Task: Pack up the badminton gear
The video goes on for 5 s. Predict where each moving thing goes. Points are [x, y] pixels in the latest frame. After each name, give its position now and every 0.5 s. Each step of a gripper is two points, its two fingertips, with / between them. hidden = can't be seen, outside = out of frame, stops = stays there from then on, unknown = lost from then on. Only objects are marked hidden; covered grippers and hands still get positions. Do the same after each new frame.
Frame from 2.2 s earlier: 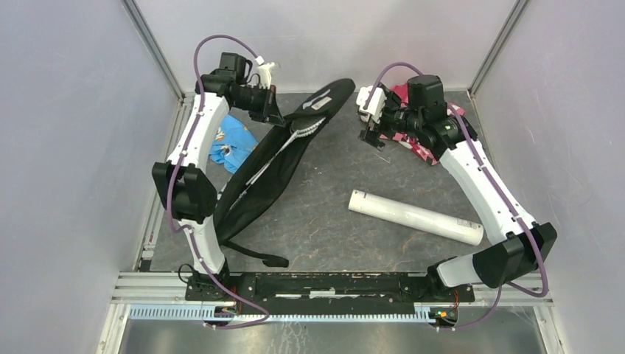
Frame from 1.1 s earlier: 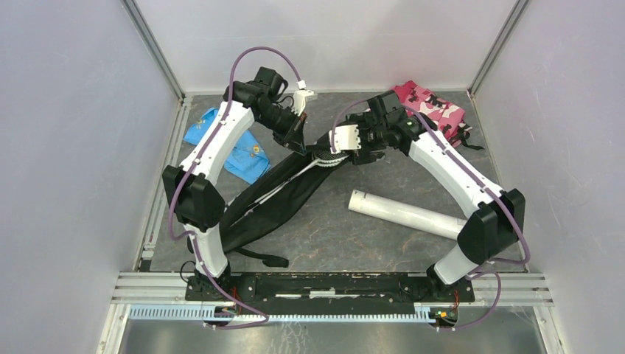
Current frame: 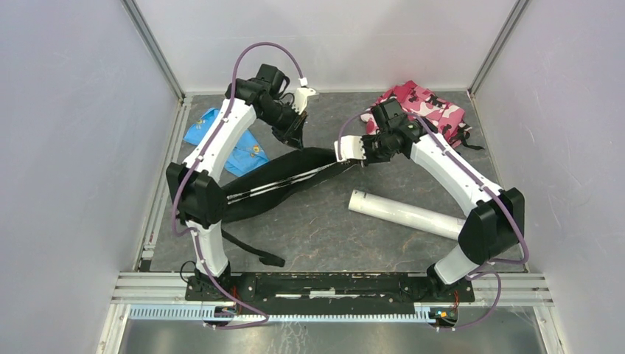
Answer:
black Crossway racket bag: [273, 182] [296, 164] [299, 161] [298, 161] [298, 161] [298, 161] [298, 161] [299, 161] [303, 160] [317, 156] [333, 155]
white badminton racket: [280, 184] [281, 168] [283, 164] [283, 164] hidden hidden hidden hidden hidden hidden hidden
blue printed cloth: [228, 144] [223, 137] [213, 129] stops
robot's left gripper: [302, 147]/[303, 148] [306, 131]/[313, 138] [317, 132]/[329, 145] [332, 140]/[342, 153] [338, 142]/[345, 153] [340, 147]/[342, 150] [338, 148]/[338, 148] [331, 148]/[331, 148] [321, 145]/[321, 145] [309, 147]/[309, 147] [303, 148]/[303, 148]
robot's right gripper: [367, 159]/[366, 153] [367, 159]/[367, 155] [362, 158]/[362, 155] [360, 159]/[360, 155] [360, 158]/[360, 155] [361, 157]/[361, 154] [361, 157]/[361, 154] [362, 157]/[362, 154] [365, 156]/[365, 153] [381, 152]/[381, 149] [401, 153]/[401, 150]

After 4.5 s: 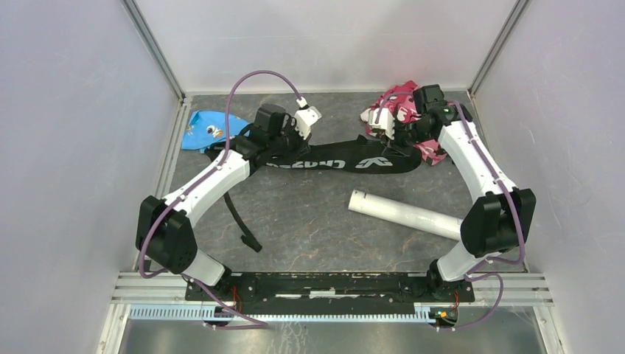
black Crossway racket bag: [318, 155] [334, 155] [330, 160] [332, 160] [332, 160] [339, 159] [353, 159] [363, 159] [363, 160] [362, 160] [351, 160]
blue printed cloth: [214, 131] [216, 132] [216, 132] [216, 132] [216, 132] [216, 132] [220, 133] [228, 136] stops
robot's left gripper: [308, 147]/[308, 147] [303, 148]/[303, 148] [307, 151]/[307, 151] [308, 152]/[308, 152] [308, 152]/[308, 152] [304, 153]/[304, 153] [285, 152]/[285, 152] [257, 163]/[257, 163] [248, 167]/[248, 167] [246, 173]/[246, 173] [236, 160]/[251, 172]
robot's right gripper: [384, 152]/[384, 149] [401, 153]/[401, 149] [394, 156]/[394, 140] [366, 154]/[364, 136] [358, 153]/[358, 149] [369, 152]/[369, 148] [388, 151]/[389, 147] [396, 154]/[397, 150] stops

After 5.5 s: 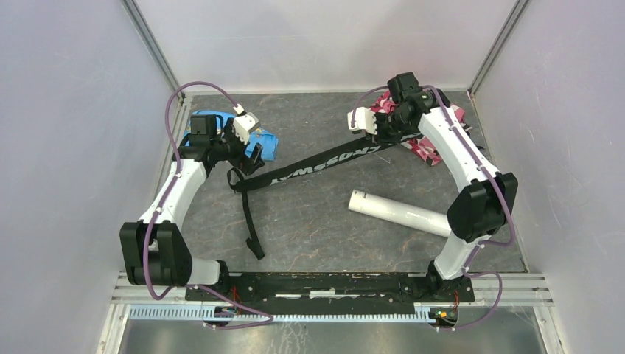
black Crossway racket bag: [334, 158] [308, 155] [310, 163] [319, 174] [324, 178] stops
robot's left gripper: [246, 145]/[263, 162] [254, 141]/[270, 159] [247, 129]/[267, 143] [247, 130]/[267, 142] [232, 123]/[256, 131] [223, 123]/[250, 130] [218, 117]/[247, 124] [221, 127]/[249, 134] stops
robot's right gripper: [377, 142]/[377, 139] [359, 135]/[359, 133] [351, 159]/[350, 155] [358, 186]/[356, 160] [368, 154]/[380, 128] [396, 138]/[423, 120] [406, 137]/[437, 122] [401, 149]/[430, 132] [408, 147]/[438, 130] stops

